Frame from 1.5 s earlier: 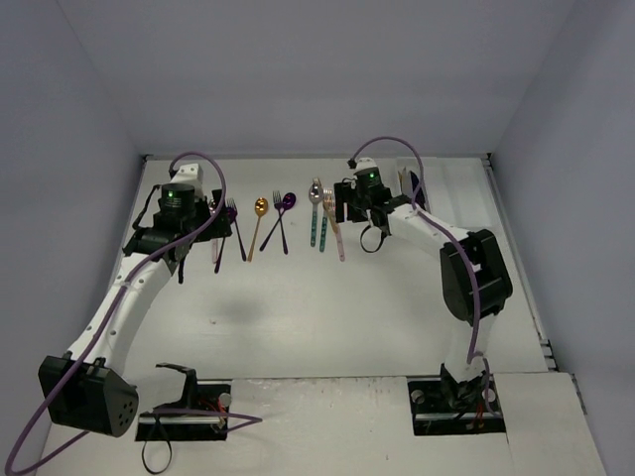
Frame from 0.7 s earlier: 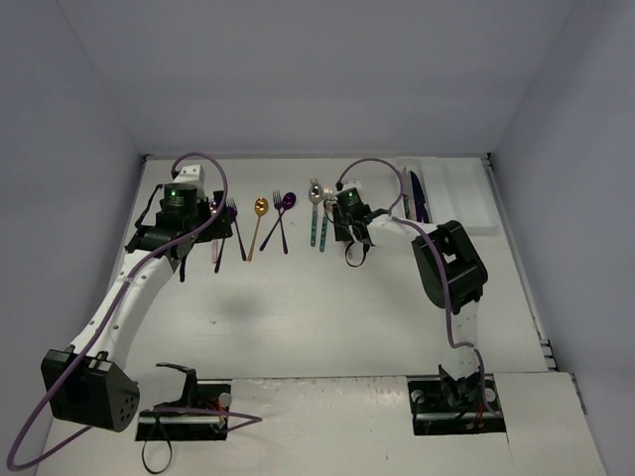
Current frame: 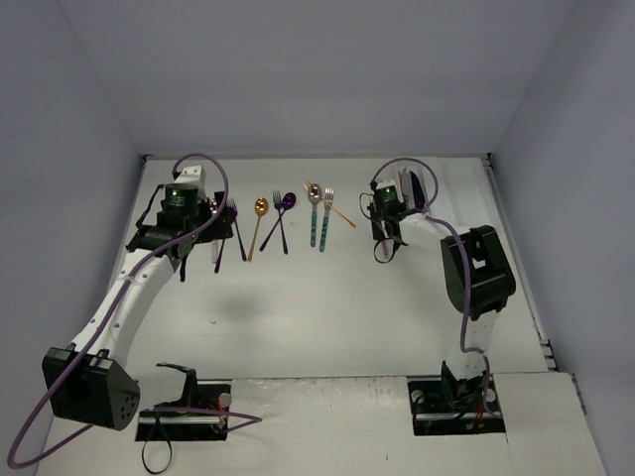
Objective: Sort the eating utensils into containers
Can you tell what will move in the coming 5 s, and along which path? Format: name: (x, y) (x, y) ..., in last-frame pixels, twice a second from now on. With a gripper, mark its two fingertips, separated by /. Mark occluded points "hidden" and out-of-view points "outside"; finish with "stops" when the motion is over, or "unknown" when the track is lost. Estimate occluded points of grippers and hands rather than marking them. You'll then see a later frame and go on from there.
pink-handled fork: (382, 224) (412, 207) (440, 192) (433, 197) stops
teal-handled fork: (325, 220) (325, 220) (325, 220) (325, 220) (325, 220) (325, 220) (325, 220) (332, 225) (357, 243) (380, 256) (404, 224)
robot's right gripper: (378, 233)/(382, 232) (427, 182)/(431, 181) (441, 196)/(445, 196) (431, 203)/(437, 202) (422, 183)/(443, 182) (330, 190)/(350, 190) (319, 214)/(334, 215) (327, 217)/(331, 217) (345, 233)/(349, 233) (379, 255)/(383, 255) (409, 208)/(414, 207)

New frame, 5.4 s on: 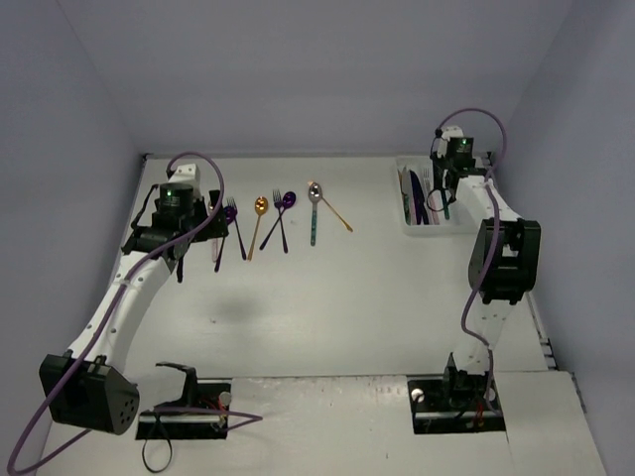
gold fork: (330, 207) (330, 207) (330, 207) (330, 207) (330, 207) (330, 207) (329, 206) (333, 206) (356, 233) (365, 248) (366, 249)
robot's right gripper: (439, 183)/(444, 183) (440, 190)/(444, 190) (434, 197)/(440, 196) (432, 190)/(445, 189) (378, 162)/(395, 158) (336, 205)/(347, 200) (326, 208)/(336, 204) (328, 203)/(330, 202) (357, 230)/(359, 230) (363, 250)/(370, 249) (359, 244)/(365, 243)

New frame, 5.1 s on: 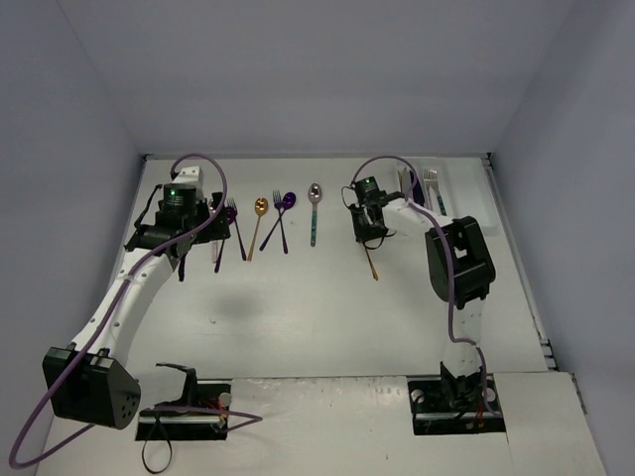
gold fork: (366, 249) (378, 237) (439, 182) (444, 193) (448, 198) stops
blue-purple fork: (281, 222) (281, 222) (281, 222) (281, 222) (281, 222) (281, 222) (281, 222) (281, 222) (280, 222) (283, 218) (322, 202)
robot's right gripper: (359, 242)/(365, 241) (368, 230)/(370, 230) (440, 161)/(442, 160) (440, 193)/(442, 192) (445, 193)/(447, 193) (436, 179)/(451, 178) (348, 167)/(365, 164) (278, 234)/(294, 229) (276, 226)/(287, 224) (283, 221)/(286, 220) (318, 205)/(320, 204)

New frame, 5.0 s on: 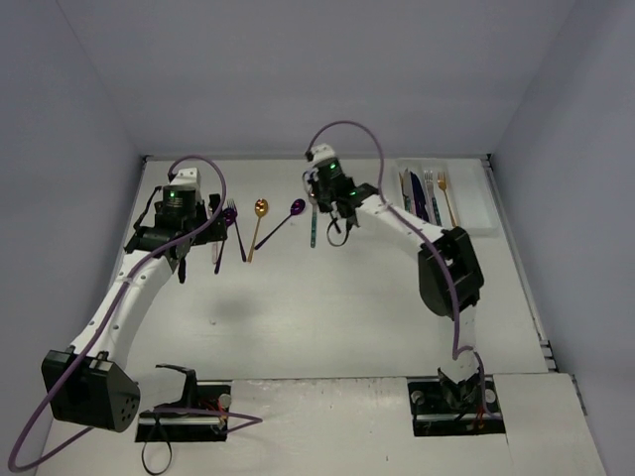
blue-purple fork: (324, 201) (378, 196) (436, 196) (443, 197) stops
dark purple fork: (237, 229) (237, 229) (237, 229) (237, 229) (237, 229) (237, 229) (237, 229) (238, 228) (246, 225) (284, 185) (295, 188)
robot's left gripper: (186, 231)/(220, 227) (187, 232)/(220, 228) (187, 232)/(220, 228) (187, 233)/(221, 228) (199, 242)/(230, 237) (229, 232)/(243, 229) (236, 230)/(245, 229) (236, 224)/(240, 223) (245, 218)/(247, 218) (281, 173)/(283, 172) (292, 178)/(294, 177)
robot's right gripper: (325, 199)/(327, 198) (436, 172)/(439, 172) (440, 196)/(442, 196) (435, 190)/(449, 188) (428, 150)/(452, 153) (413, 199)/(437, 205) (406, 208)/(429, 213) (405, 212)/(428, 217) (393, 216)/(417, 219) (320, 222)/(343, 218) (299, 220)/(316, 217)

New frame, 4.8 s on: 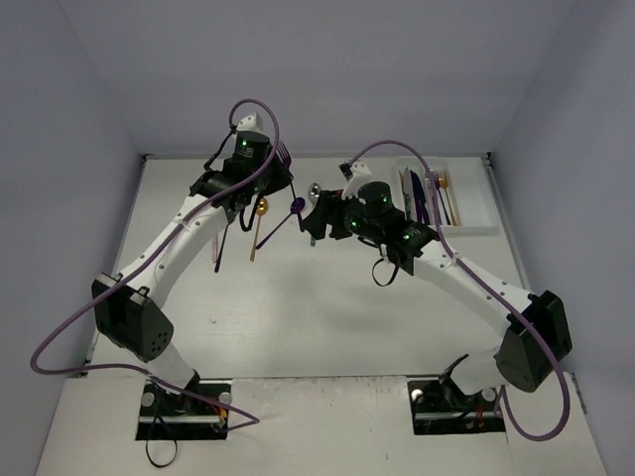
dark purple fork: (292, 186) (300, 189) (301, 189) (364, 186) (427, 183) (436, 193) (434, 197) stops
teal-handled spoon: (315, 214) (315, 214) (315, 214) (315, 214) (315, 214) (315, 214) (315, 214) (315, 214) (315, 214) (317, 214) (345, 210)
robot's left gripper: (290, 177)/(292, 177) (297, 181)/(299, 180) (298, 181)/(300, 180) (269, 189)/(298, 180) (194, 209)/(225, 204) (192, 221)/(223, 217) (195, 221)/(225, 217) (194, 221)/(224, 217) (190, 221)/(221, 217) stops
robot's right gripper: (303, 223)/(324, 219) (298, 220)/(306, 219) (304, 219)/(306, 219) (356, 205)/(358, 206) (429, 200)/(430, 201) (431, 210)/(433, 211) (437, 208)/(445, 212) (382, 177)/(406, 180) (306, 209)/(333, 208) (313, 214)/(324, 214) (326, 212)/(330, 211)

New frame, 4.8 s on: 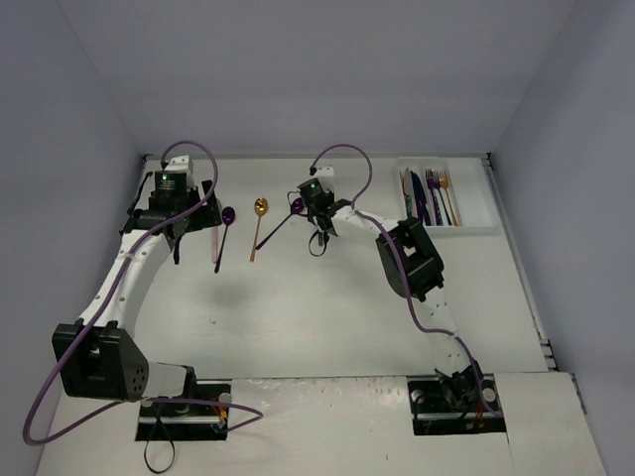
teal-handled spoon: (320, 213) (373, 207) (425, 201) (469, 196) (459, 195) stops
pink-handled spoon: (214, 230) (214, 230) (214, 230) (214, 230) (214, 230) (214, 230) (214, 230) (213, 229) (223, 218) (251, 201) (269, 201)
robot's left gripper: (186, 222)/(216, 216) (186, 223)/(216, 217) (185, 223)/(215, 217) (186, 225)/(216, 219) (187, 226)/(217, 220) (190, 228)/(219, 223) (198, 231)/(222, 227) (210, 229)/(217, 228) (209, 225)/(212, 225) (253, 198)/(256, 197) (273, 206)/(276, 205)
robot's right gripper: (319, 213)/(323, 213) (383, 174)/(387, 174) (477, 171)/(481, 171) (465, 196)/(469, 195) (454, 187)/(468, 186) (444, 152)/(468, 153) (381, 218)/(406, 217) (378, 234)/(405, 232) (347, 244)/(374, 236) (279, 250)/(305, 234) (263, 239)/(284, 227)

